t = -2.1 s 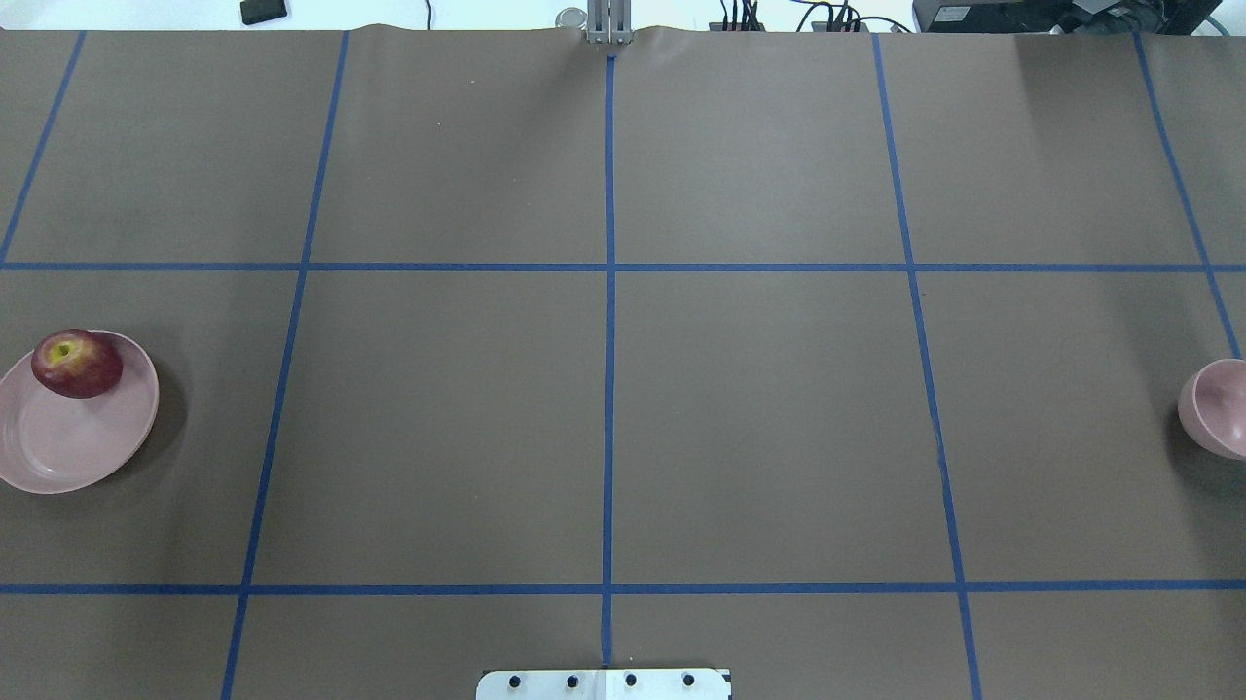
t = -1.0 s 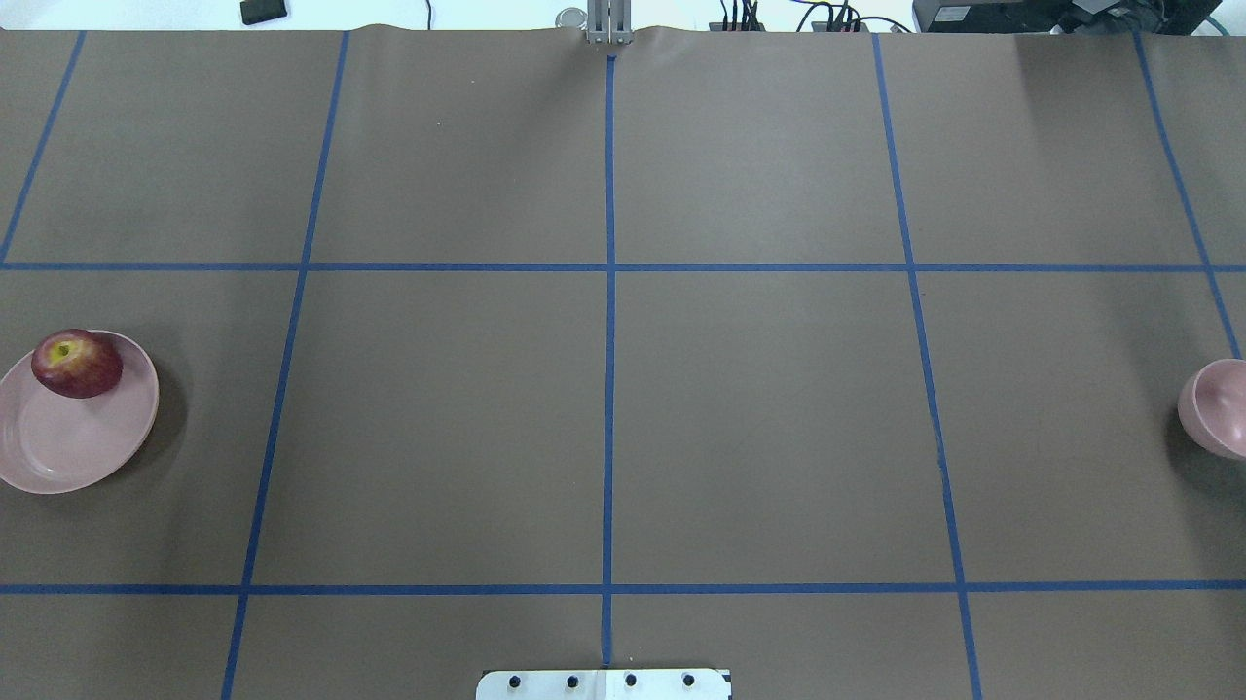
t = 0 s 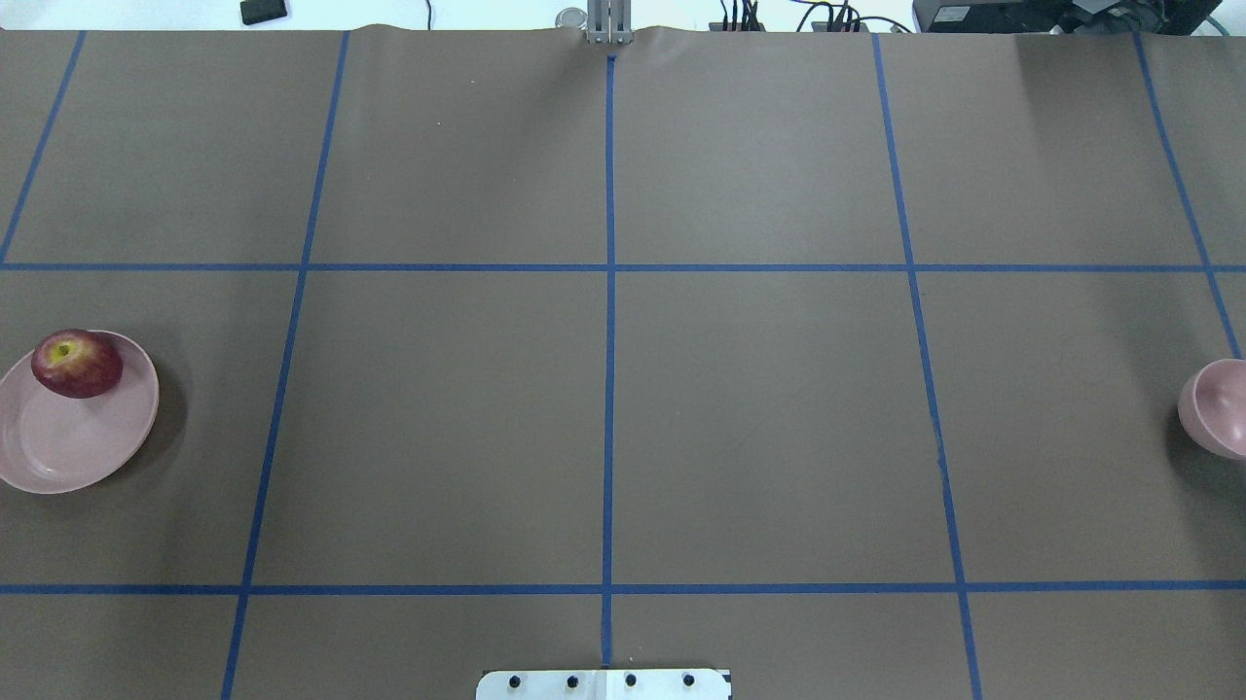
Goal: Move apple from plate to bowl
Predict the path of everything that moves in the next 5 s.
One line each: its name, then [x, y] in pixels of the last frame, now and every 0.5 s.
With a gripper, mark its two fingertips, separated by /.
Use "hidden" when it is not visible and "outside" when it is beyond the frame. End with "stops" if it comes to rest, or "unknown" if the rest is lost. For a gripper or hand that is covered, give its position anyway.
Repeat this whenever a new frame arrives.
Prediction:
robot's left gripper: outside outside outside outside outside outside/[19, 301] outside/[55, 319] [3, 325]/[80, 325] [26, 342]/[102, 343] [31, 351]/[106, 353] [40, 355]/[114, 357]

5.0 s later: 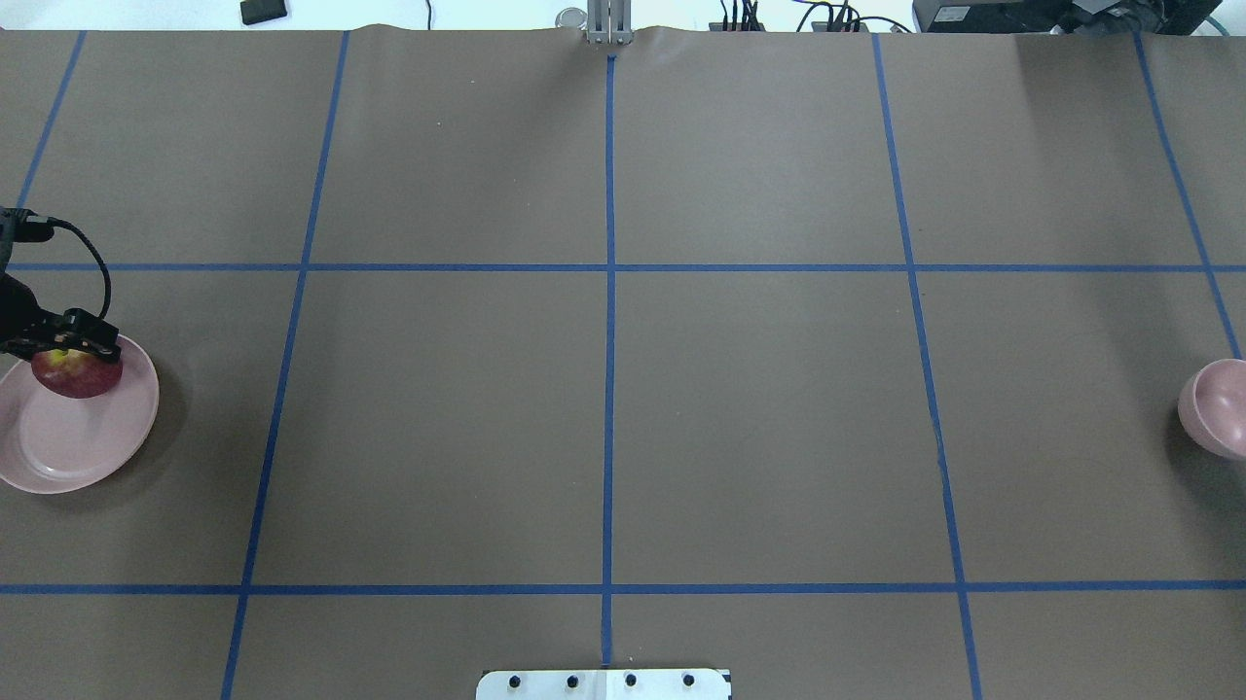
red apple: [76, 364] [79, 363] [84, 357] [94, 311] [116, 264] [125, 261] [127, 260] [125, 260] [121, 262] [136, 254] [199, 224]
pink bowl: [1227, 408] [1227, 408] [1227, 408] [1227, 408] [1227, 408] [1227, 408] [1227, 408] [1223, 410] [1191, 380] [1114, 284] [947, 190]
robot's left gripper: [40, 356]/[114, 357] [50, 358]/[122, 359] [59, 351]/[120, 353] [51, 305]/[119, 303] [86, 262]/[158, 259] [97, 258]/[168, 255] [97, 258]/[169, 255] [96, 258]/[167, 255] [90, 262]/[162, 258] [105, 255]/[176, 250] [173, 224]/[243, 208]
robot's right gripper: outside outside outside outside outside outside outside outside [1231, 391]/[1233, 390] [1149, 286]/[1151, 286] [985, 189]/[987, 190]

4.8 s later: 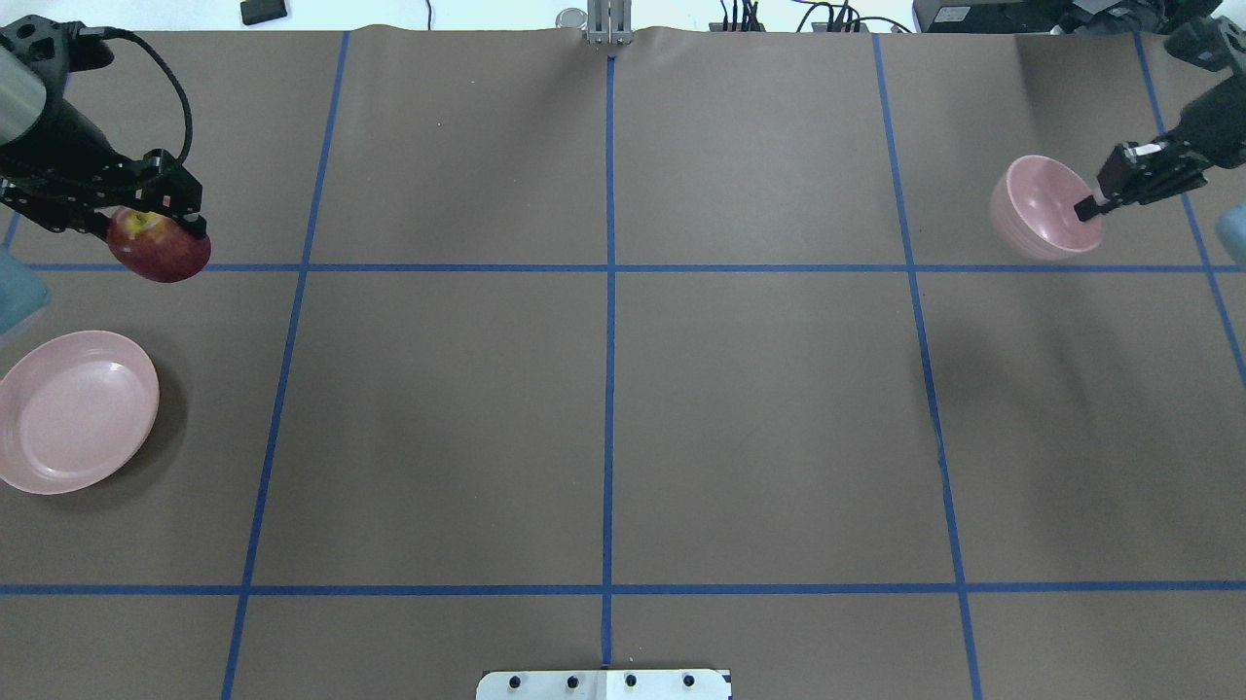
red apple: [158, 241] [239, 214] [304, 226] [313, 231] [326, 238] [429, 269] [496, 275] [563, 279] [600, 286] [600, 295] [600, 304]
pink bowl: [1047, 208] [847, 185] [669, 235] [606, 284] [600, 305] stops
robot's left gripper: [130, 241]/[201, 232] [211, 218]/[280, 198] [274, 232]/[343, 211] [285, 238]/[353, 217] [289, 242]/[357, 220] [391, 276]/[458, 252] [524, 265]/[584, 238] [557, 278]/[615, 254] [574, 291]/[630, 270] [569, 296]/[625, 275] [567, 300]/[626, 278]
robot's right gripper: [1079, 220]/[1082, 220] [875, 195]/[878, 196] [714, 248]/[717, 249] [652, 295]/[655, 296] [634, 305]/[661, 310] [653, 248]/[722, 266] [793, 227]/[861, 233] [820, 222]/[887, 227] [812, 227]/[879, 231] stops

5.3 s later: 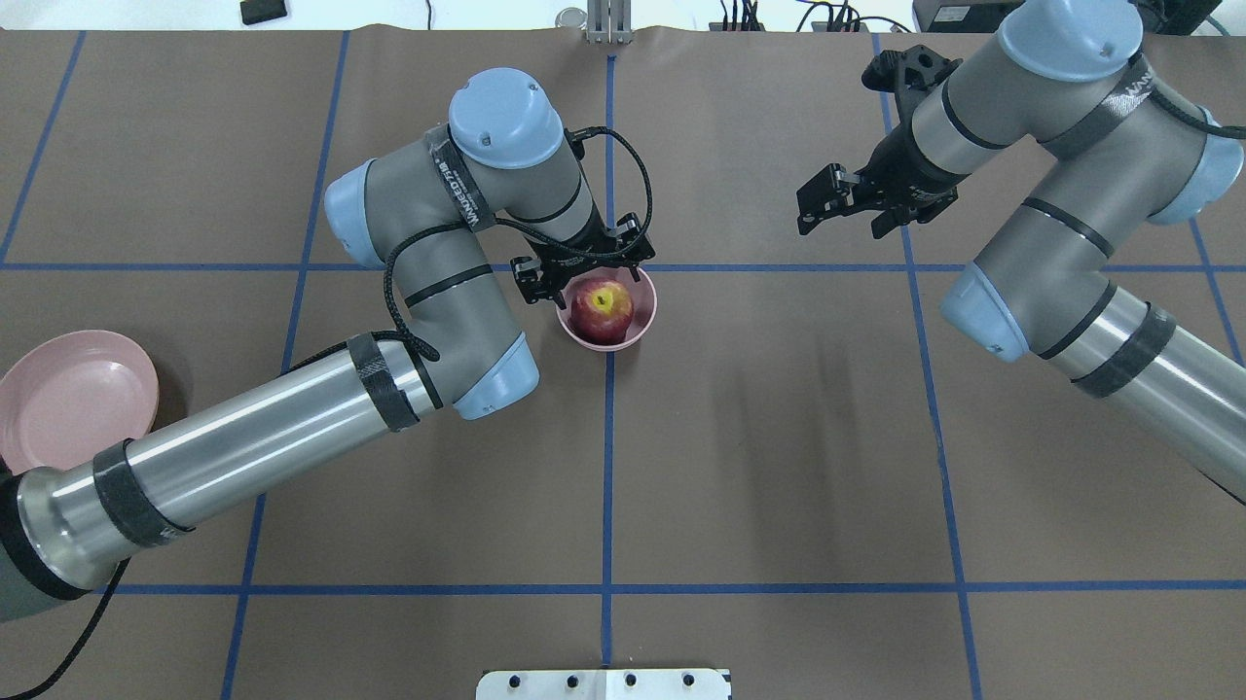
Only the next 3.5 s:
robot's left gripper: [564, 300]/[630, 275] [523, 272]/[592, 248] [362, 223]/[434, 209] [102, 201]/[182, 200] outside outside outside outside
robot's right gripper: [804, 229]/[871, 232] [826, 208]/[893, 212] [962, 160]/[1027, 163] [1085, 174]/[1152, 171] [1232, 190]/outside outside outside outside

